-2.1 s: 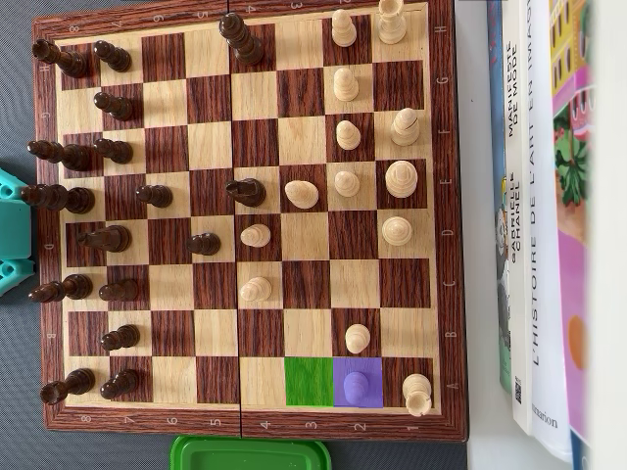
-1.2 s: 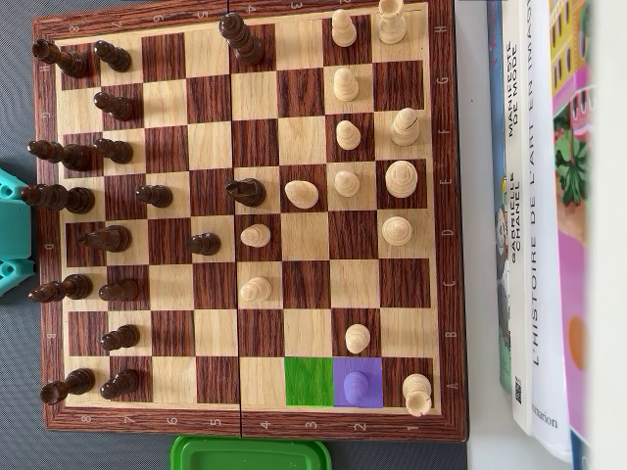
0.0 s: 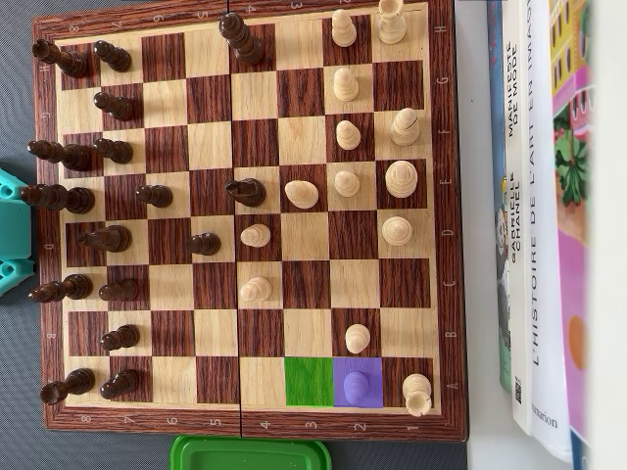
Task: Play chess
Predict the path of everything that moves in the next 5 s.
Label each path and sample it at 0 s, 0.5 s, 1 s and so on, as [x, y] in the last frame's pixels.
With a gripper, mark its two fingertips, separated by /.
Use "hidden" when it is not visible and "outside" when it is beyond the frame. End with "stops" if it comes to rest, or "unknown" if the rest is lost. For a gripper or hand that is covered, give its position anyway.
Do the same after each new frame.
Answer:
gripper: outside outside outside outside outside outside [6, 316]/outside [128, 347]/[119, 384] [169, 382]/[160, 415] [234, 416]/[226, 445] [271, 411]/[265, 436]

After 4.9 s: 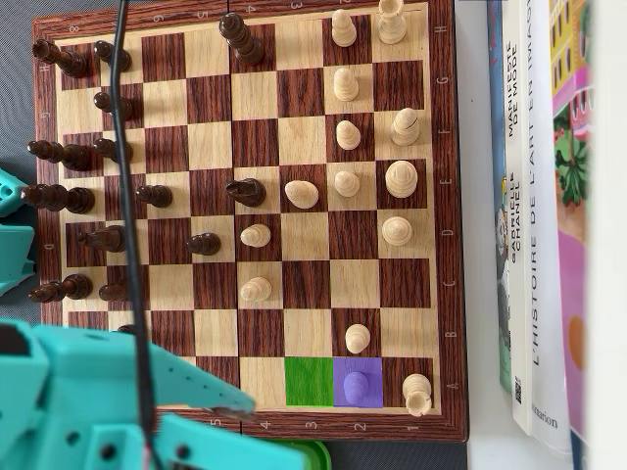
white pawn: [356, 386] [356, 386] [356, 386] [356, 386] [356, 386] [356, 386] [356, 386] [360, 383] [355, 389] [318, 381] [292, 391]
gripper: [256, 408]/[249, 433] [332, 399]/[327, 422] [343, 376]/[339, 398] [351, 371]/[348, 392] [361, 374]/[358, 394] [360, 378]/[356, 398] [360, 378]/[357, 398] [362, 379]/[361, 384] [354, 381]/[353, 386] [313, 368]/[312, 373] [292, 380]/[291, 385]

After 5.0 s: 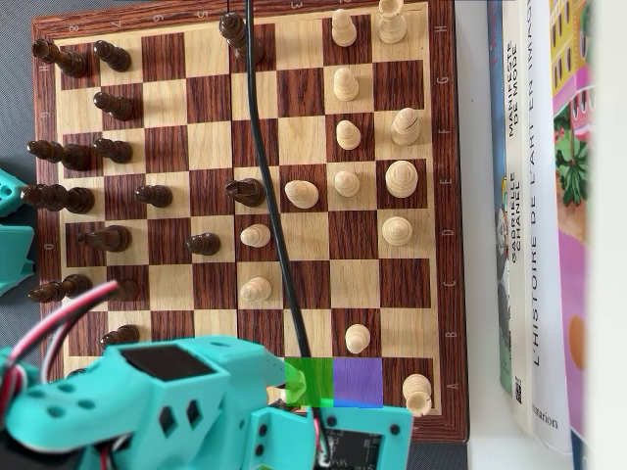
white pawn: [292, 391] [303, 391] [305, 391] [309, 390] stops
gripper: [292, 380]/[291, 385] [303, 384]/[302, 389] [303, 383]/[303, 388] [308, 383]/[307, 387] [308, 383]/[307, 387] [308, 382]/[306, 391] [308, 382]/[305, 400] [314, 389]/[310, 411] [277, 403]/[272, 429] [197, 338]/[192, 365] [170, 262]/[168, 288]

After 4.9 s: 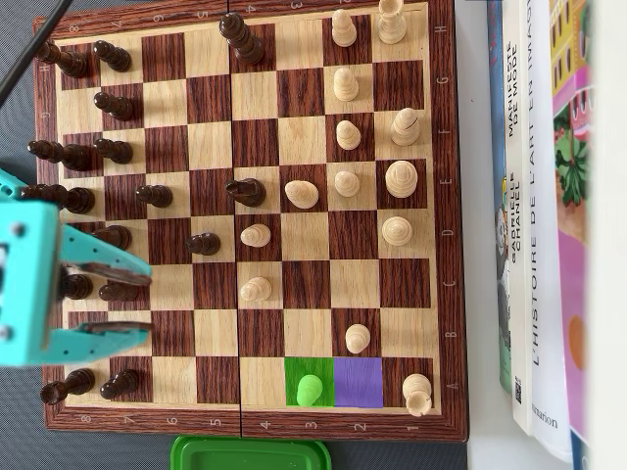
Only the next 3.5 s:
gripper: [161, 275]/[158, 301] [182, 245]/[179, 274] [142, 207]/[141, 243] outside outside outside outside outside

